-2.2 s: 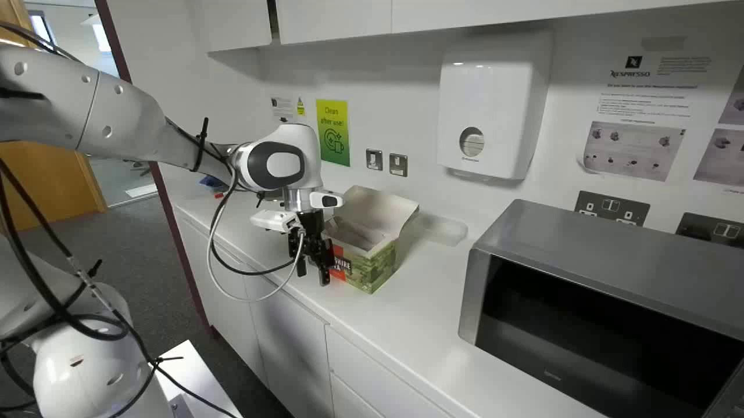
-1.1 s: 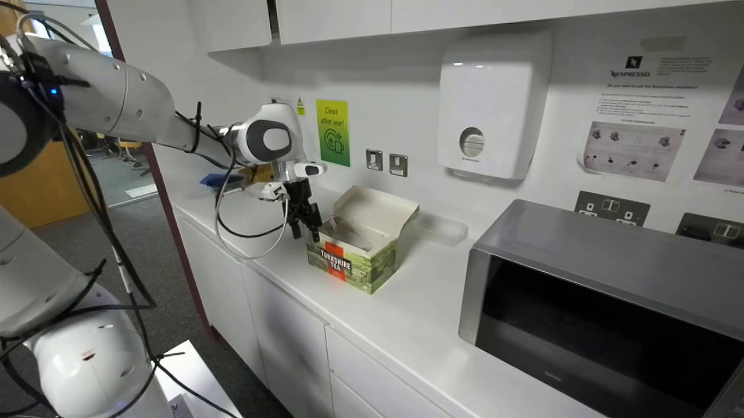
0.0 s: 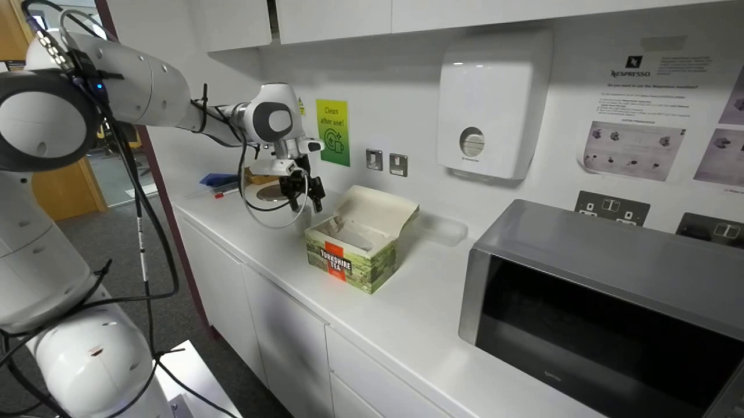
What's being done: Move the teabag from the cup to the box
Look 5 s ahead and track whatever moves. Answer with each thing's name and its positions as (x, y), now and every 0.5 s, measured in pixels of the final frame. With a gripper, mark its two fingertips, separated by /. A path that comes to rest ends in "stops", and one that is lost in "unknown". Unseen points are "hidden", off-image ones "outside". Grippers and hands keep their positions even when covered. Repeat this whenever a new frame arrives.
gripper: (319, 213)/(297, 210) (318, 208)/(298, 208) (314, 205)/(294, 202) (312, 203)/(292, 198) (312, 204)/(292, 199) (309, 205)/(290, 200) (305, 204)/(287, 199) (305, 208)/(296, 205) (312, 201)/(296, 199) stops

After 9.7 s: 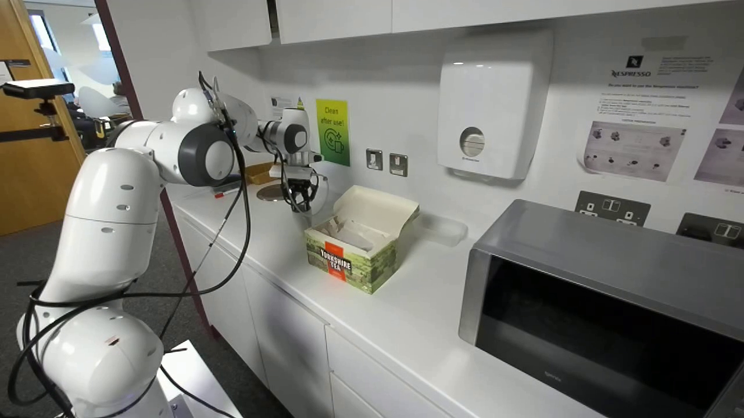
teabag: hidden hidden hidden hidden hidden hidden hidden (300, 208) (299, 197) (290, 183) (297, 196)
gripper: (306, 212)/(295, 211) (305, 212)/(294, 211) (306, 213)/(295, 212) (307, 213)/(296, 212) (305, 220)/(298, 220) (302, 221)/(301, 221) (300, 216)/(300, 216) (298, 210)/(298, 210) (296, 195)/(295, 195) (287, 178)/(287, 178) (285, 191)/(285, 191)

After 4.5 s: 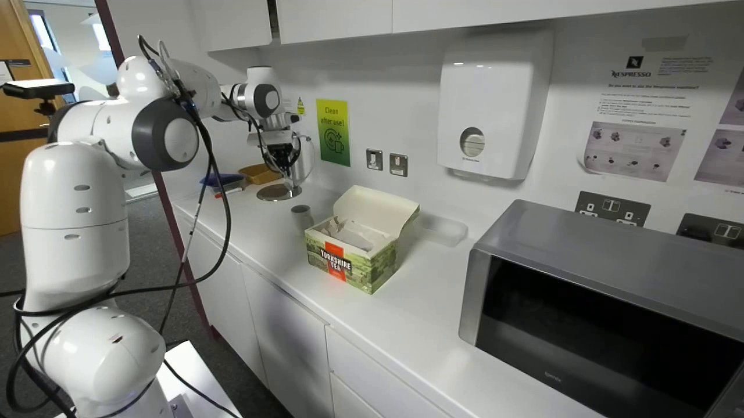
teabag: (289, 182) (297, 195) (304, 207) (315, 214) (342, 211) (359, 223) (357, 234) (350, 227) (339, 212) (333, 218) (334, 227)
gripper: (288, 178)/(288, 178) (285, 189)/(285, 189) (298, 219)/(298, 219) (313, 207)/(313, 207) (341, 203)/(340, 203) (357, 217)/(356, 217) (353, 233)/(353, 233) (347, 228)/(347, 228) (334, 201)/(334, 201) (330, 212)/(330, 212) (331, 225)/(331, 225)

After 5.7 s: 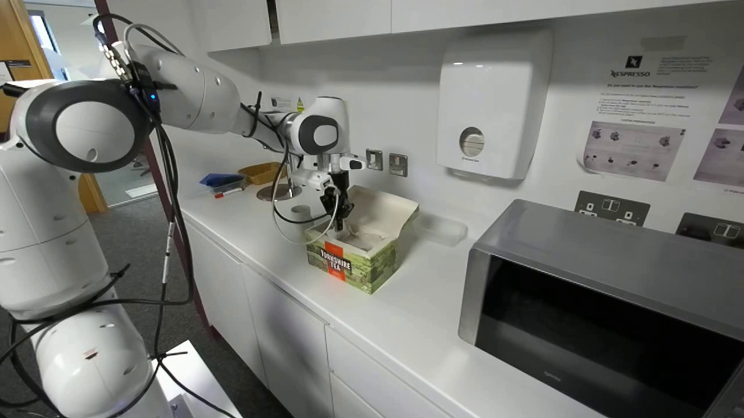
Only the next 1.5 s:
gripper: (339, 231)/(339, 231) (340, 229)/(340, 229) (342, 230)/(334, 227) (320, 210)/(301, 207)

